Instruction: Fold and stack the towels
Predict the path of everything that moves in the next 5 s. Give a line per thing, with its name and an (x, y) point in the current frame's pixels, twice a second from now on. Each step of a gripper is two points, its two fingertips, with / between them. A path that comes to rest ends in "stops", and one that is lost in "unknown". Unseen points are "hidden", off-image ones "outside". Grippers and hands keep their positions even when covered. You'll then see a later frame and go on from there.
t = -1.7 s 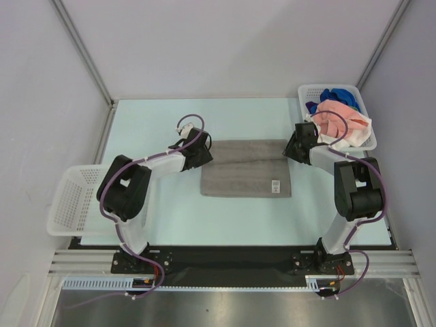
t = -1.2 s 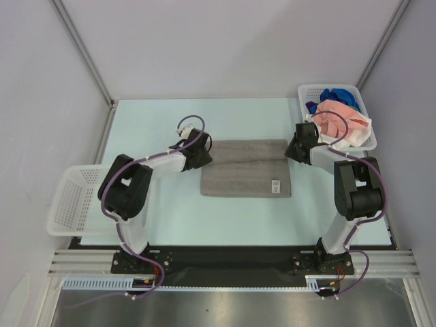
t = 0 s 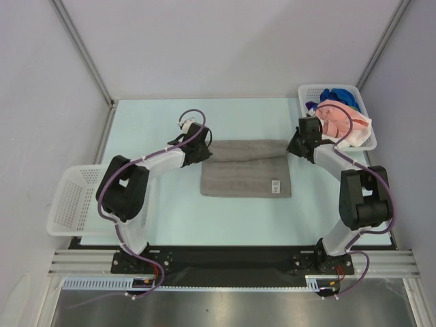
robot's left gripper: (206, 155)/(206, 155) (203, 156)/(203, 156) (201, 163)/(201, 163) (203, 169)/(203, 169) (201, 174)/(201, 174) (200, 178)/(200, 178) (200, 180)/(200, 180) (199, 186)/(199, 186) (190, 185)/(201, 182) (193, 173)/(206, 170) (200, 176)/(214, 174)
robot's right gripper: (290, 149)/(290, 149) (289, 152)/(289, 152) (291, 157)/(291, 157) (291, 166)/(291, 166) (291, 175)/(291, 175) (291, 179)/(291, 179) (292, 182)/(292, 182) (292, 188)/(292, 188) (288, 187)/(298, 191) (278, 176)/(283, 177) (283, 177)/(286, 178)

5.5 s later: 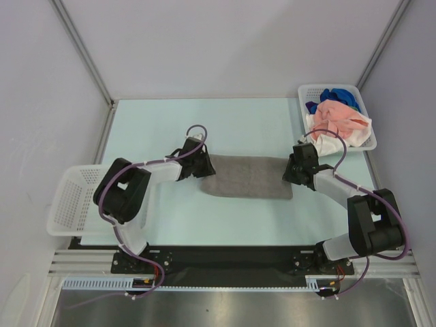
grey towel: (247, 177) (240, 181) (214, 191) (184, 191) (159, 185) (150, 182) (146, 181) (143, 181) (137, 181) (131, 181) (126, 181)
robot's left gripper: (212, 174)/(214, 173) (203, 183)/(203, 183) (177, 192)/(177, 192) (152, 177)/(152, 177) (119, 169)/(119, 169) (106, 172)/(106, 172) (101, 174)/(101, 174) (99, 177)/(99, 177) (91, 185)/(91, 185) (86, 192)/(86, 192) (80, 196)/(80, 196)
robot's right gripper: (284, 177)/(287, 178) (281, 159)/(288, 161) (273, 161)/(279, 162) (264, 161)/(271, 161) (261, 160)/(267, 160) (254, 160)/(260, 160) (251, 161)/(257, 160) (247, 159)/(252, 159) (251, 161)/(256, 161) (254, 160)/(259, 160) (255, 160)/(260, 160)

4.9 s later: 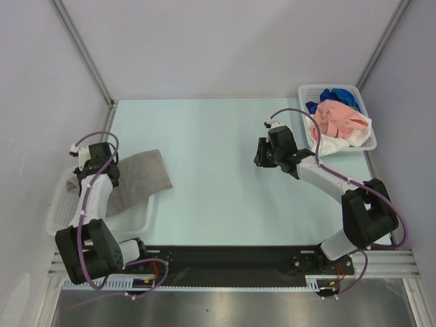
grey towel: (127, 181) (123, 181) (120, 184) (117, 190) stops
robot's left gripper: (82, 196)/(82, 196) (78, 199)/(78, 199) (75, 202)/(78, 201) (68, 198)/(79, 187) (97, 164)/(109, 155) (159, 163)/(174, 162) (185, 169)/(200, 172) (190, 169)/(204, 172) (192, 170)/(206, 173) (195, 173)/(208, 177) (195, 174)/(209, 177)
robot's right gripper: (255, 161)/(259, 161) (256, 159)/(261, 159) (258, 159)/(262, 160) (258, 160)/(262, 160) (257, 159)/(262, 160) (264, 159)/(271, 160) (274, 146)/(294, 151) (292, 122)/(312, 131) (326, 100)/(343, 111) (325, 123)/(337, 129) (332, 126)/(332, 126)

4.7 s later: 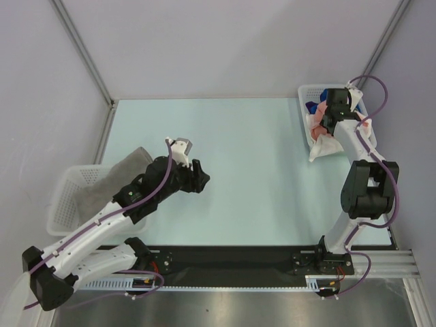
pink towel: (337, 121) (335, 119) (296, 101) (245, 140) (244, 156) (244, 167) (243, 167) (242, 167) (240, 169) (239, 170) (237, 172)
robot's left gripper: (195, 173)/(209, 177) (196, 174)/(209, 177) (196, 171)/(209, 174) (197, 170)/(211, 172) (220, 185)/(233, 188) (227, 187)/(239, 190) (232, 189)/(245, 194) (237, 187)/(250, 192) (232, 186)/(245, 191) (226, 182)/(239, 187) (226, 182)/(233, 184)
robot's right gripper: (329, 124)/(335, 127) (333, 120)/(333, 120) (290, 62)/(290, 62) (268, 140)/(276, 140) (276, 158)/(282, 159) (282, 181)/(289, 182) (282, 183)/(288, 185) (279, 184)/(279, 184) (243, 177)/(243, 177) (233, 177)/(233, 177) (228, 178)/(228, 178)

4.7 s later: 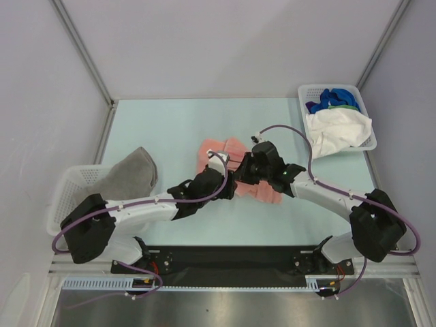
pink towel: (238, 171) (236, 172) (235, 174) (236, 176) (240, 178) (239, 184) (238, 188) (239, 188) (241, 185) (242, 187) (243, 191)
robot's left gripper: (225, 181)/(236, 185) (228, 183)/(228, 183) (219, 188)/(219, 188) (207, 189)/(207, 189) (207, 191)/(207, 191) (219, 228)/(219, 228) (214, 232)/(214, 232) (211, 231)/(211, 231) (197, 182)/(197, 182) (207, 219)/(207, 219) (208, 224)/(208, 224)
robot's right gripper: (231, 178)/(231, 178) (227, 178)/(228, 178) (243, 173)/(255, 175) (267, 182)/(268, 182) (273, 187)/(289, 193) (243, 158)/(258, 159) (229, 176)/(246, 173) (242, 169)/(248, 168) (260, 141)/(260, 141) (272, 186)/(275, 186) (254, 168)/(260, 168)

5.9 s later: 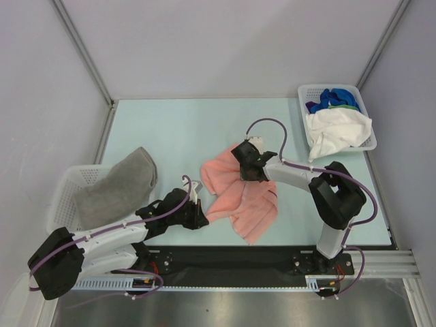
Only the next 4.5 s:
pink towel: (243, 191) (243, 191) (246, 192) (246, 189) (238, 161) (229, 134) (218, 130) (220, 128) (227, 125) (231, 116)
robot's left gripper: (207, 222)/(207, 222) (207, 222)/(207, 222) (205, 221)/(205, 221) (208, 187)/(208, 187) (186, 100)/(186, 100) (155, 66)/(155, 66) (133, 63)/(133, 63) (140, 41)/(140, 41) (177, 40)/(177, 40) (187, 39)/(187, 39)
robot's right gripper: (247, 176)/(258, 175) (248, 178)/(256, 178) (263, 178)/(263, 178) (259, 146)/(259, 146) (274, 64)/(274, 64) (289, 39)/(289, 39) (308, 36)/(308, 36) (301, 35)/(301, 35) (282, 30)/(282, 30) (275, 35)/(275, 35)

